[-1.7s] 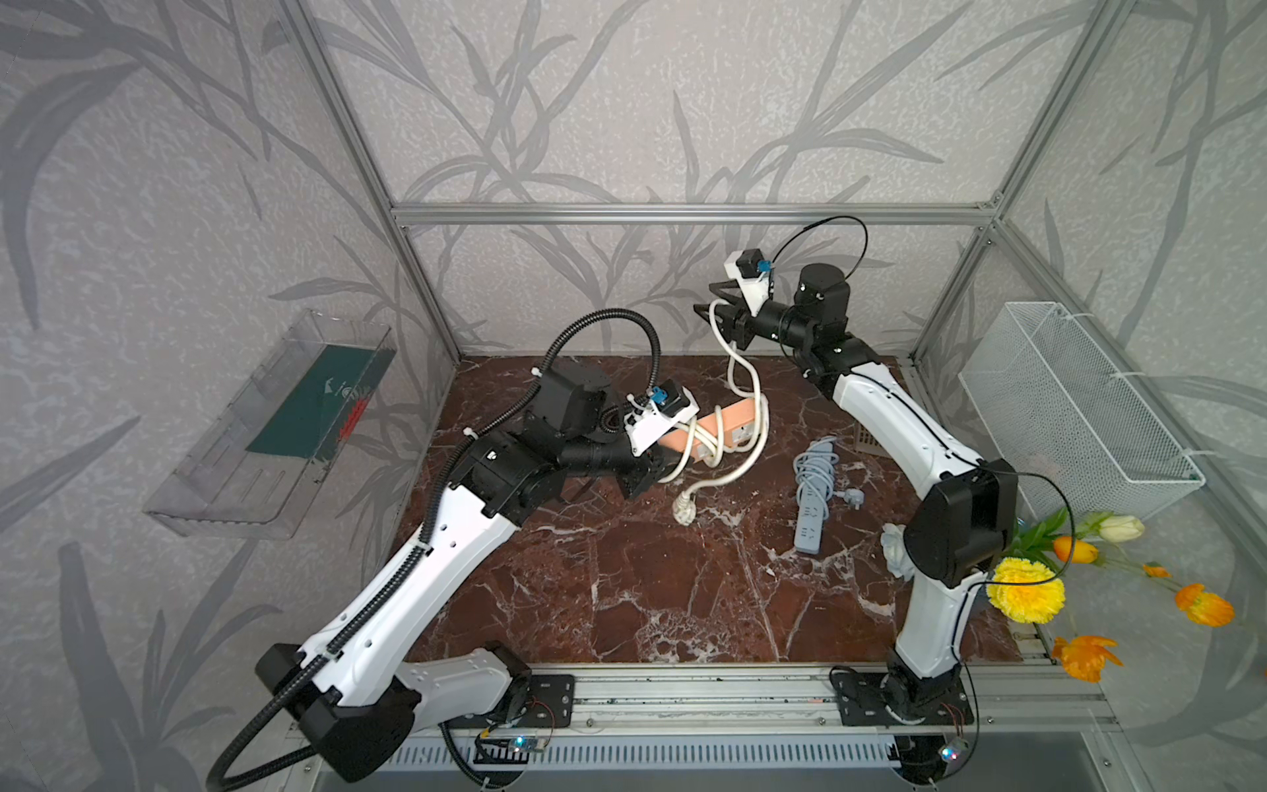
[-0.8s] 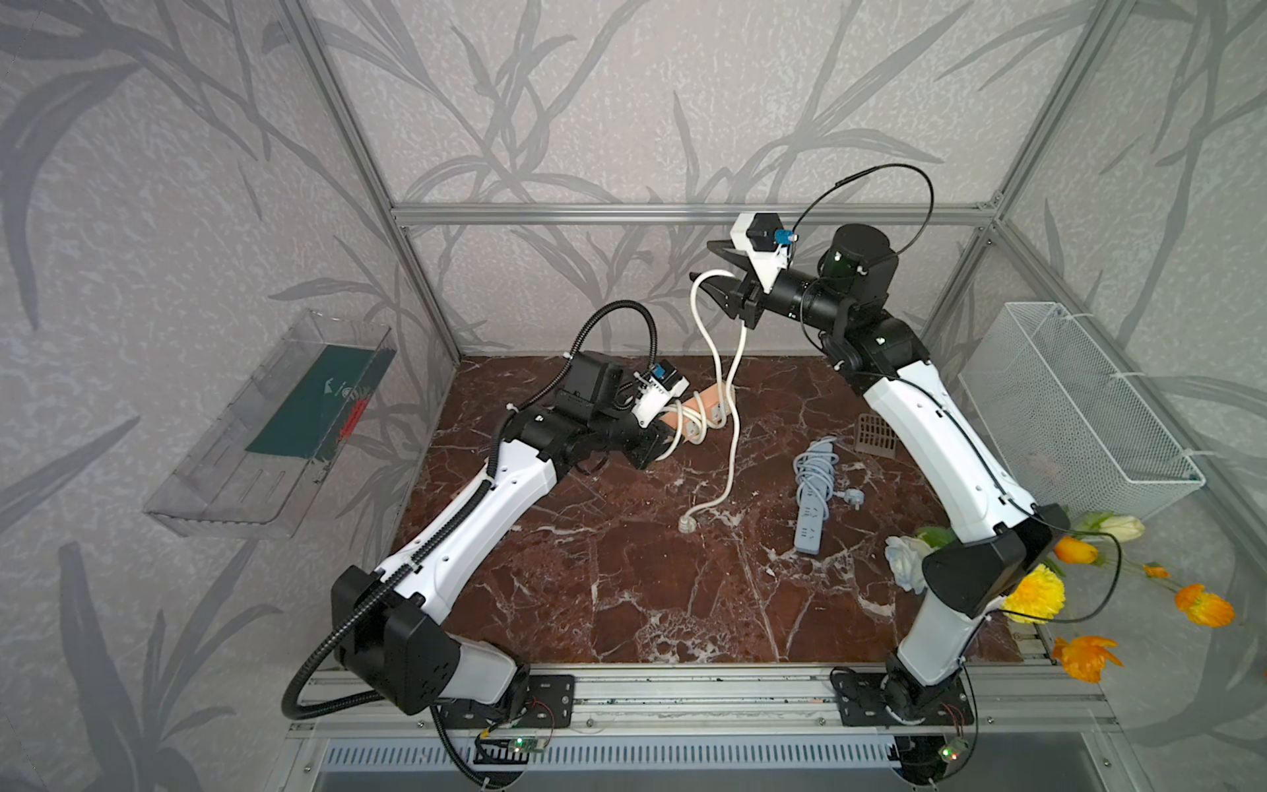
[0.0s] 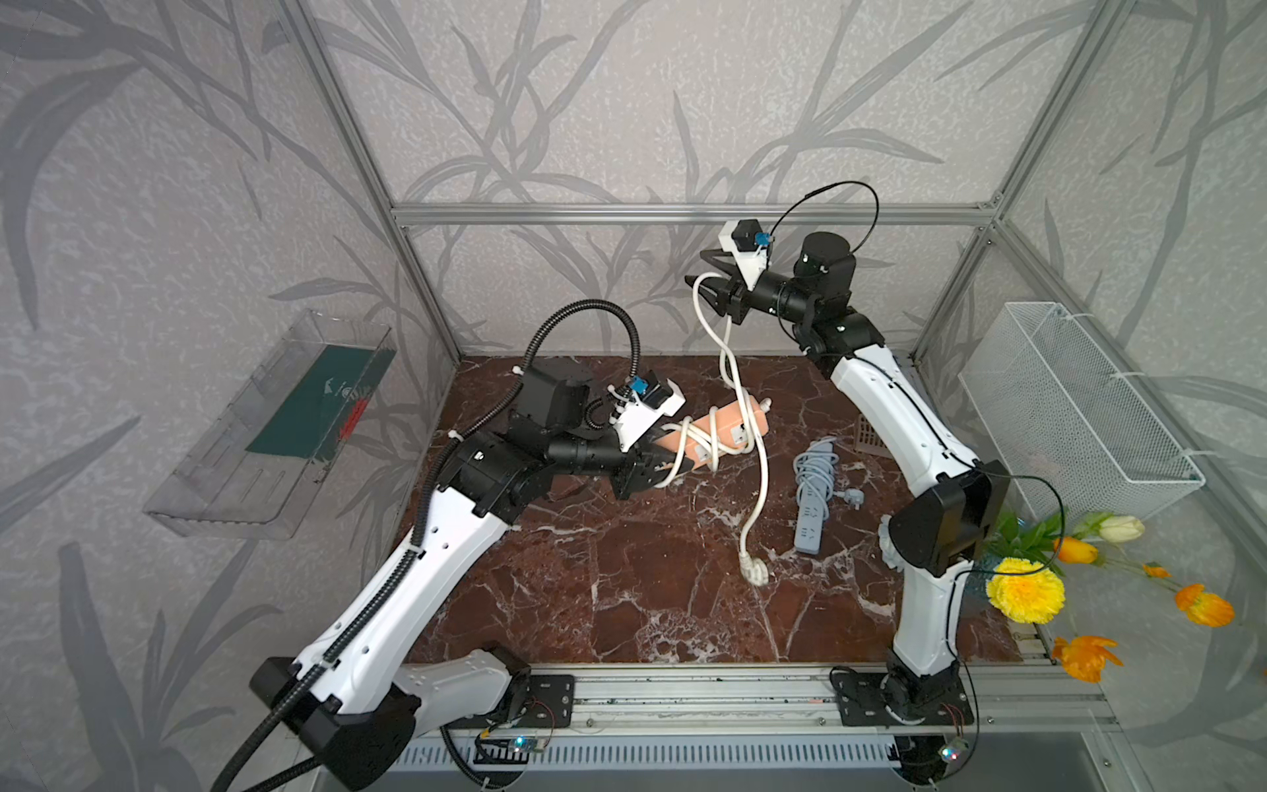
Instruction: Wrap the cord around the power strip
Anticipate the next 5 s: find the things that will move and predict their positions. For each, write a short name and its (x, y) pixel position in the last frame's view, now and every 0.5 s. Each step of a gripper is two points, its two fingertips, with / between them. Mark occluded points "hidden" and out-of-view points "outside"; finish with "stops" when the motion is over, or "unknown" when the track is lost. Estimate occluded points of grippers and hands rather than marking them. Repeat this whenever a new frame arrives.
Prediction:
orange power strip: (715, 430) (689, 413) (675, 401) (683, 401) (700, 405) (717, 410) (677, 323) (626, 325) (665, 307) (661, 276) (658, 250)
white cord with plug: (726, 420) (708, 396) (690, 381) (689, 381) (699, 387) (709, 392) (667, 402) (639, 430) (643, 408) (641, 367) (643, 329)
robot's left gripper: (686, 450)/(693, 465) (680, 436)/(688, 449) (640, 409)/(653, 418) (639, 426)/(651, 436) (664, 447)/(675, 457) (694, 427)/(698, 439) (662, 344)/(674, 351) (598, 347)/(614, 355) (631, 329)/(647, 341) (630, 322)/(646, 334) (625, 280)/(644, 293)
robot's right gripper: (685, 278)/(699, 255) (680, 279)/(695, 259) (658, 276)/(671, 252) (675, 269)/(691, 243) (666, 277)/(683, 255) (658, 268)/(675, 248) (642, 362)/(657, 351) (634, 413)/(650, 392) (601, 404)/(619, 385) (597, 397)/(617, 380) (611, 437)/(631, 424)

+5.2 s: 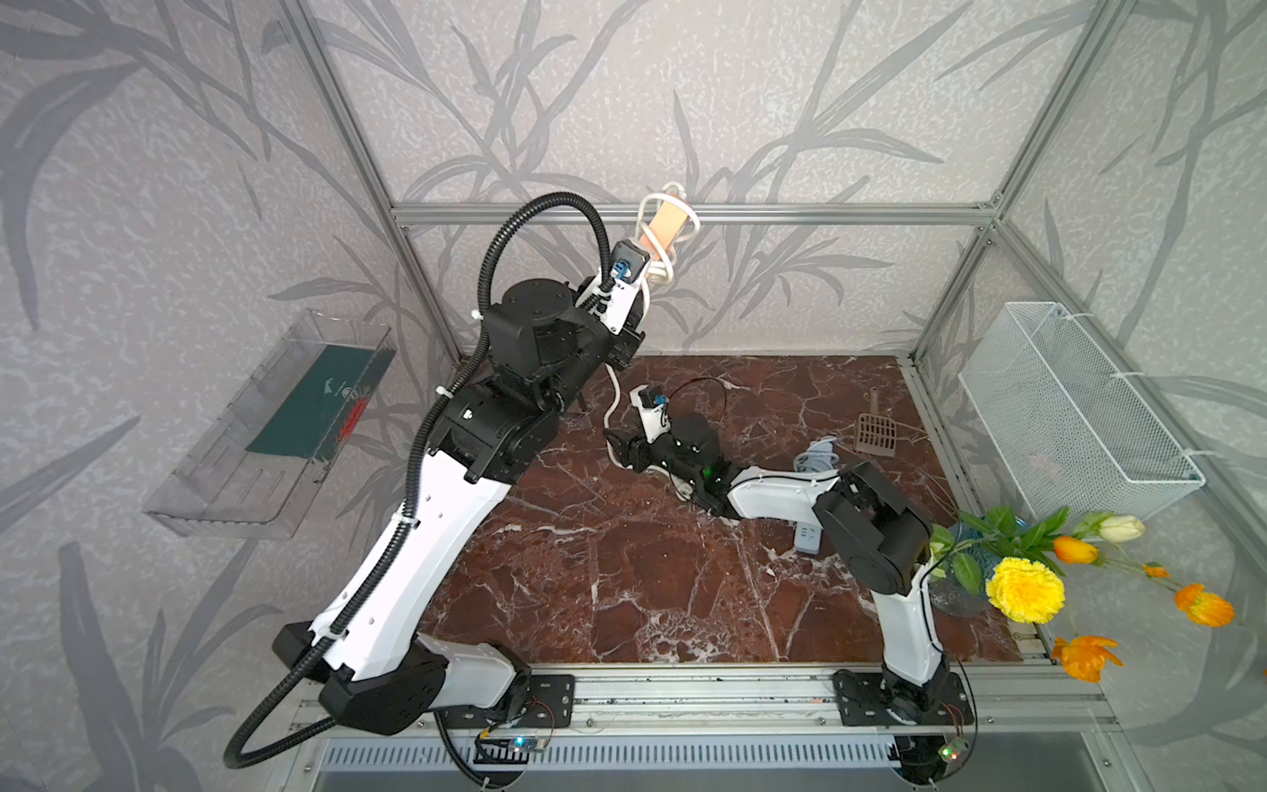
orange power strip: (657, 242) (628, 275) (599, 309) (570, 343) (588, 281) (633, 299) (650, 297) (655, 294) (593, 297) (617, 366) (681, 407)
white cord with plug: (645, 315) (635, 338) (624, 361) (614, 384) (618, 346) (637, 372) (646, 362) (651, 359) (638, 358) (666, 395) (696, 402)
robot's left gripper: (623, 277)/(643, 290) (623, 277)/(642, 290) (539, 273)/(558, 280) (548, 363)/(564, 367) (568, 310)/(585, 316) (613, 328)/(629, 335) (632, 328)/(648, 336) (636, 329)/(653, 336) (577, 329)/(595, 334) (581, 386)/(596, 392) (659, 437)/(669, 448)
robot's right gripper: (602, 433)/(625, 417) (594, 420)/(618, 405) (638, 474)/(640, 472) (659, 414)/(661, 410) (660, 446)/(669, 434) (651, 416)/(678, 393) (618, 391)/(654, 383) (613, 338)/(640, 340) (657, 417)/(660, 416) (667, 415)/(669, 412) (703, 286)/(706, 283)

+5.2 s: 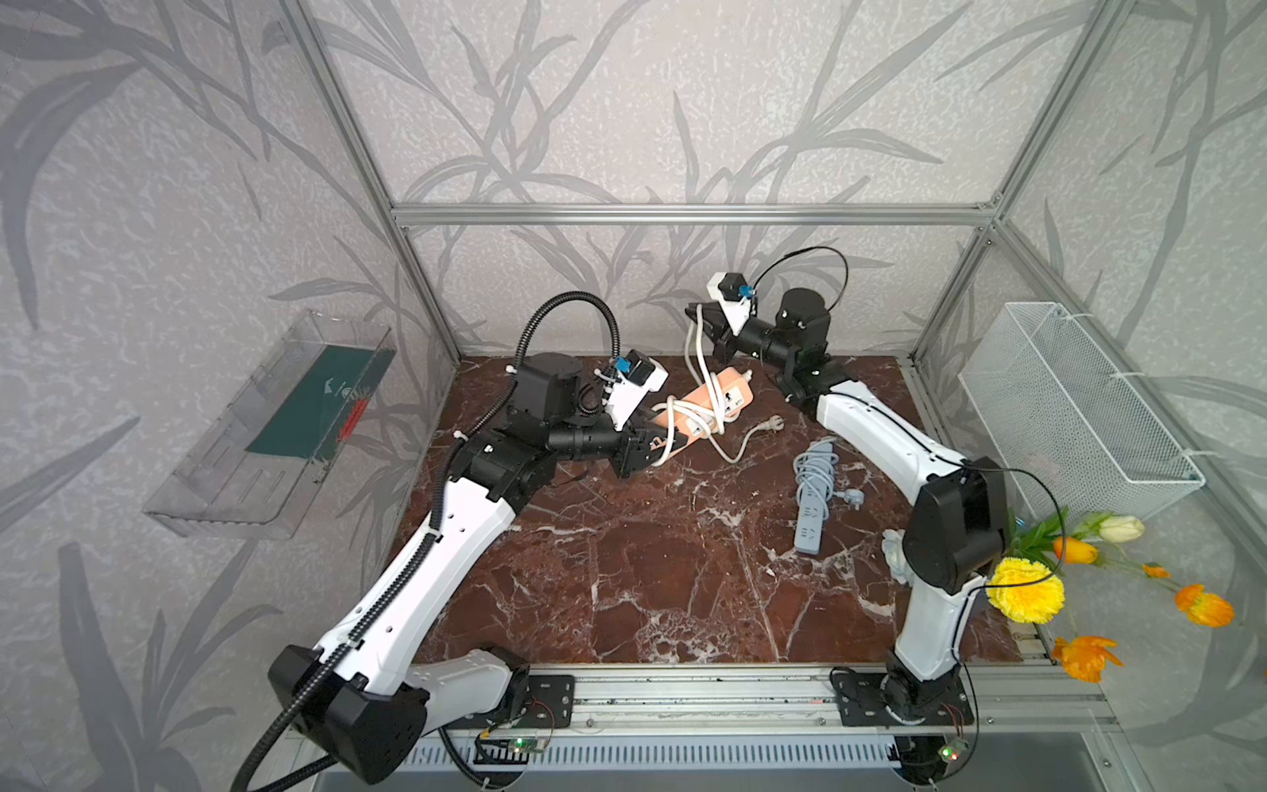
orange power strip: (703, 410) (719, 358) (667, 349) (616, 340) (643, 379) (689, 430) (699, 419) (685, 374) (630, 356) (657, 421) (696, 461)
white cord with plug: (705, 400) (721, 374) (676, 374) (632, 374) (653, 394) (689, 420) (695, 414) (683, 381) (637, 376) (659, 418) (693, 443)
robot's left gripper: (678, 428)/(686, 440) (701, 377)/(709, 388) (681, 349)/(691, 360) (574, 352)/(591, 356) (627, 404)/(641, 412) (665, 450)/(675, 460) (675, 445)/(684, 457) (681, 407)/(691, 419) (599, 368)/(614, 371) (637, 443)/(649, 450) (676, 481)/(683, 491)
robot's right gripper: (687, 309)/(689, 307) (652, 368)/(658, 363) (655, 394)/(659, 392) (644, 445)/(646, 443) (673, 348)/(675, 345) (662, 338)/(671, 320) (668, 350)/(682, 332) (651, 372)/(666, 361) (646, 464)/(648, 462) (675, 370)/(677, 368) (684, 372)/(688, 359)

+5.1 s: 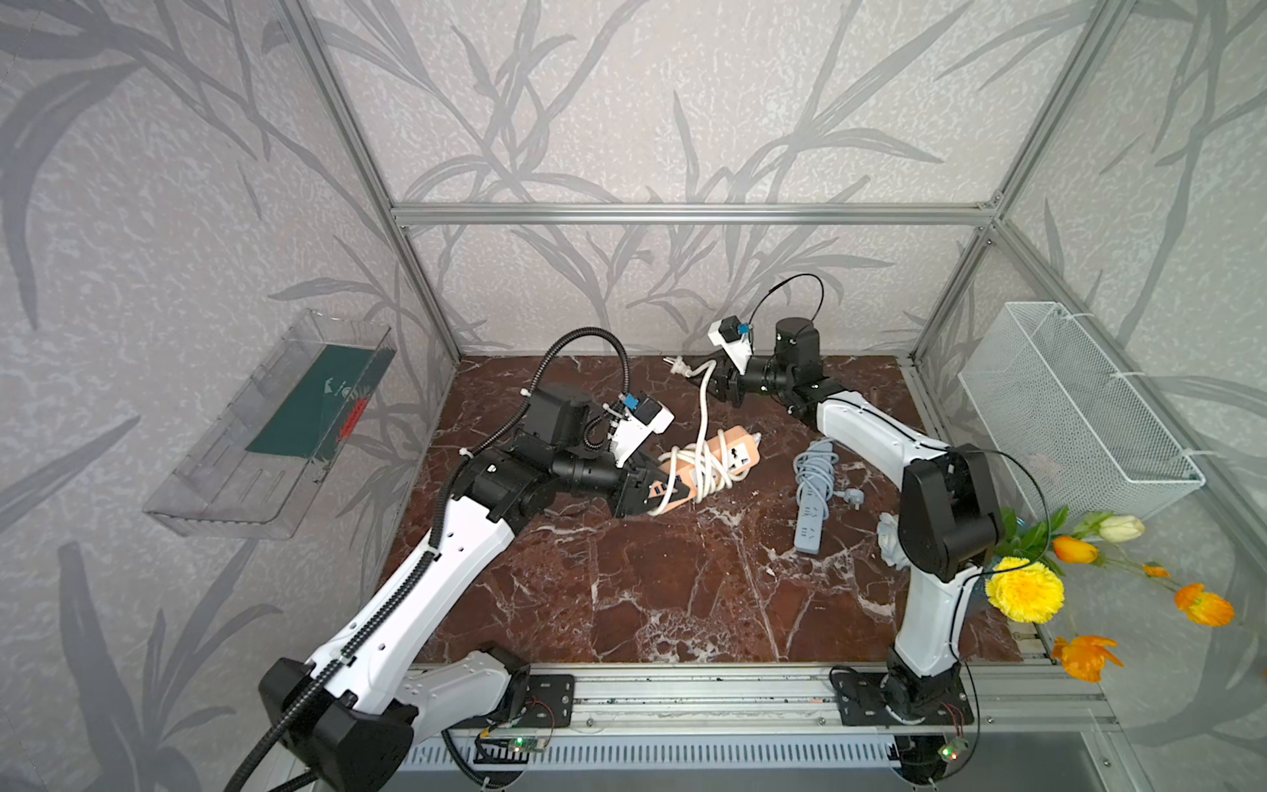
orange power strip: (703, 467) (707, 433) (698, 406) (689, 392) (682, 384) (636, 360) (656, 418) (683, 453) (705, 440) (688, 412) (670, 420)
white cord with plug: (699, 447) (713, 439) (703, 423) (688, 409) (678, 398) (636, 384) (656, 421) (681, 446) (698, 435) (683, 416) (667, 425)
robot's left gripper: (680, 480)/(687, 490) (686, 452)/(693, 463) (678, 422)/(686, 431) (669, 413)/(679, 420) (665, 408)/(676, 414) (621, 388)/(634, 391) (617, 437)/(630, 443) (666, 472)/(675, 481) (685, 459)/(691, 470) (677, 436)/(686, 445) (630, 434)/(644, 440)
robot's right gripper: (684, 379)/(689, 366) (677, 400)/(682, 392) (717, 398)/(733, 392) (711, 457)/(733, 440) (656, 484)/(674, 467) (655, 497)/(657, 494) (680, 438)/(682, 435) (680, 382)/(682, 379) (679, 389)/(682, 383) (659, 418)/(660, 416) (670, 486)/(672, 484)

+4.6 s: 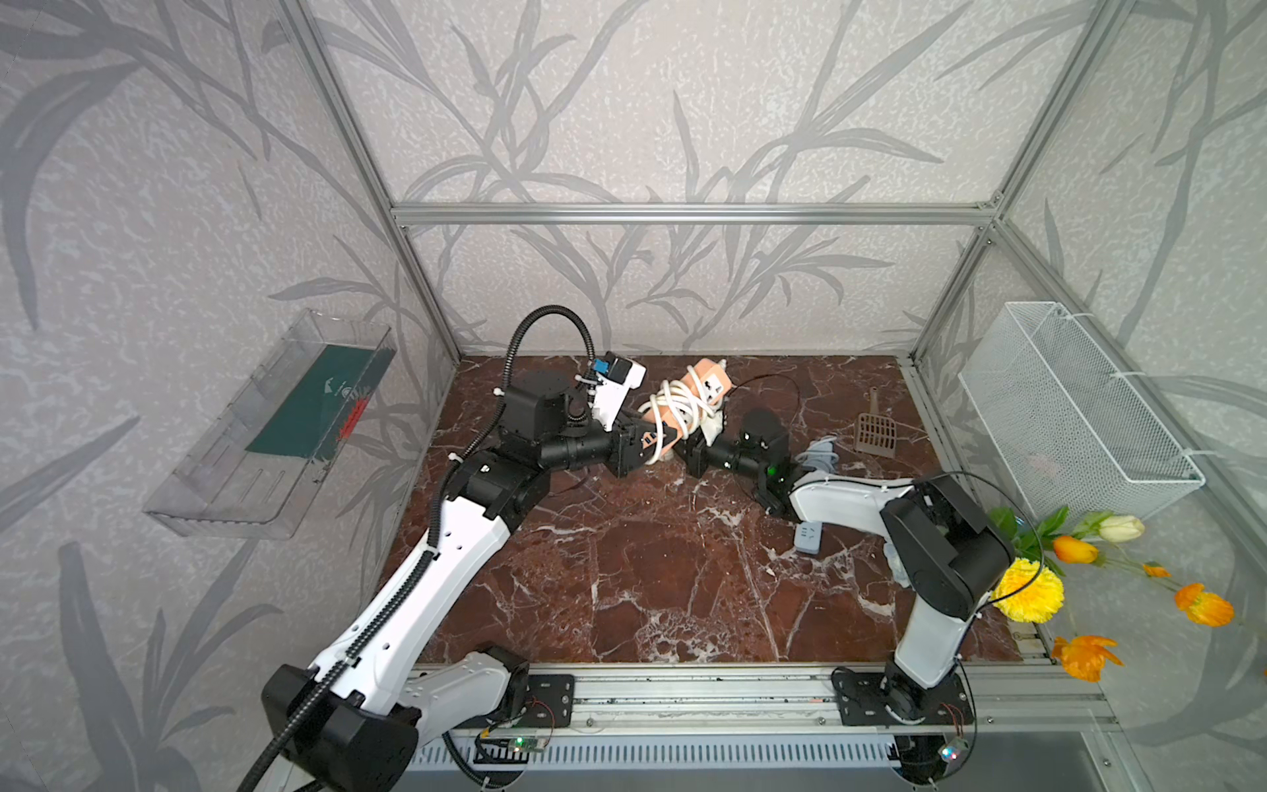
orange power strip: (683, 406) (667, 423) (656, 444) (647, 490) (622, 487) (616, 487) stops
white cord with plug: (679, 412) (664, 428) (655, 448) (647, 499) (622, 493) (616, 493) (628, 499) (626, 497) (622, 495) (616, 494) (610, 495)
robot's left gripper: (663, 423)/(673, 431) (632, 440)/(646, 447) (643, 471)/(656, 475) (646, 513)/(657, 514) (610, 510)/(623, 510) (598, 509)/(613, 511) (610, 508)/(624, 509) (614, 506)/(627, 508) (614, 506)/(628, 507) (609, 510)/(623, 511) (592, 518)/(617, 517)
robot's right gripper: (658, 435)/(659, 433) (676, 484)/(678, 481) (682, 448)/(682, 444) (665, 477)/(664, 471) (626, 476)/(626, 466) (618, 476)/(627, 459) (625, 474)/(645, 467) (643, 497)/(659, 501) (626, 505)/(640, 510) (620, 508)/(624, 509) (616, 515)/(619, 515)

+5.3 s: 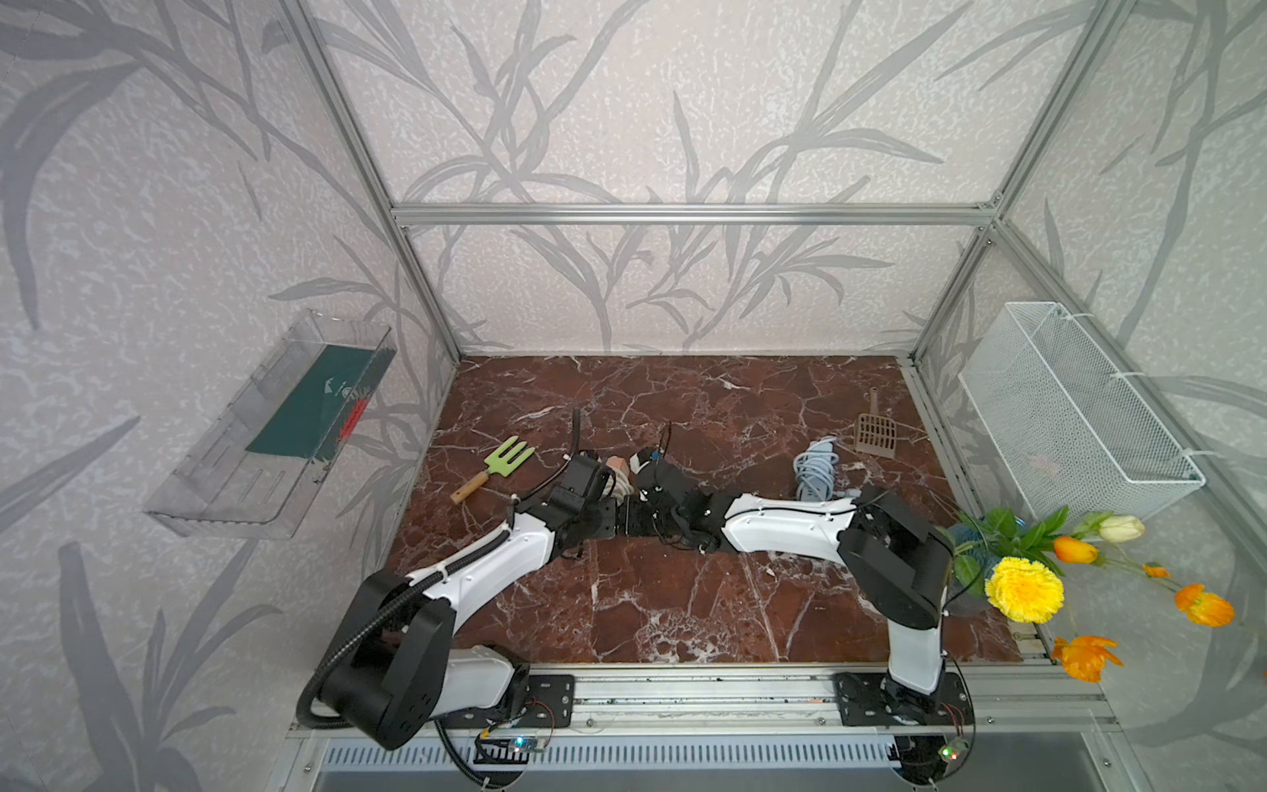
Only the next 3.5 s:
orange power strip: (614, 493) (617, 494) (616, 493) (602, 488) (592, 481) (584, 473) stops
white cord with plug: (612, 493) (616, 490) (618, 489) (610, 486) (603, 482) (598, 475) stops
robot's left gripper: (589, 516)/(614, 515) (600, 506)/(617, 504) (592, 500)/(619, 497) (554, 477)/(590, 472) (492, 442)/(535, 430) (481, 468)/(525, 457) stops
robot's right gripper: (617, 515)/(620, 516) (631, 527)/(641, 528) (632, 528)/(644, 530) (643, 518)/(667, 512) (789, 446)/(831, 439) (812, 464)/(853, 457) (808, 462)/(856, 454) (815, 460)/(864, 456)

